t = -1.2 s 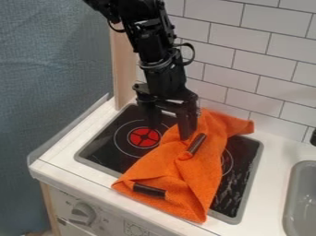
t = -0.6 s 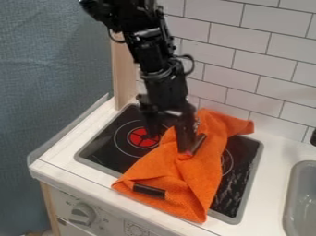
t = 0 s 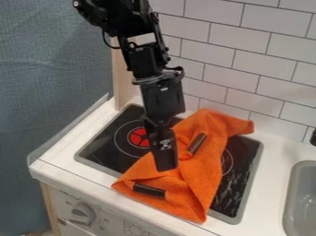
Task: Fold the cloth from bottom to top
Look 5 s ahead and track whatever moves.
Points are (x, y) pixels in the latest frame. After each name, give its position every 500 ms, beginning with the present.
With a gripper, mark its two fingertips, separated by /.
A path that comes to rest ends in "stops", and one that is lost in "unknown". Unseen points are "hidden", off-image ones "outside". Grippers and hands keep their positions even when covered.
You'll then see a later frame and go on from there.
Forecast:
orange cloth with black handles: (185, 165) (185, 165) (185, 165) (185, 164) (185, 164) (185, 164) (191, 157) (197, 149) (202, 143) (202, 142) (200, 141)
black robot gripper: (159, 150)/(167, 170) (153, 162)/(150, 186) (161, 177)/(157, 203) (164, 185)/(160, 208) (164, 188)/(161, 205) (164, 191)/(163, 202) (179, 165)/(180, 173) (199, 131)/(201, 138) (213, 111)/(216, 118) (212, 117)/(214, 124) (207, 126)/(208, 133)

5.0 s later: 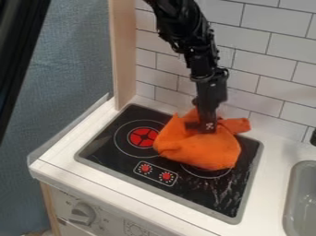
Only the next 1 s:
black robot gripper: (207, 126)/(208, 133) (207, 118)/(211, 136) (207, 109)/(211, 128)

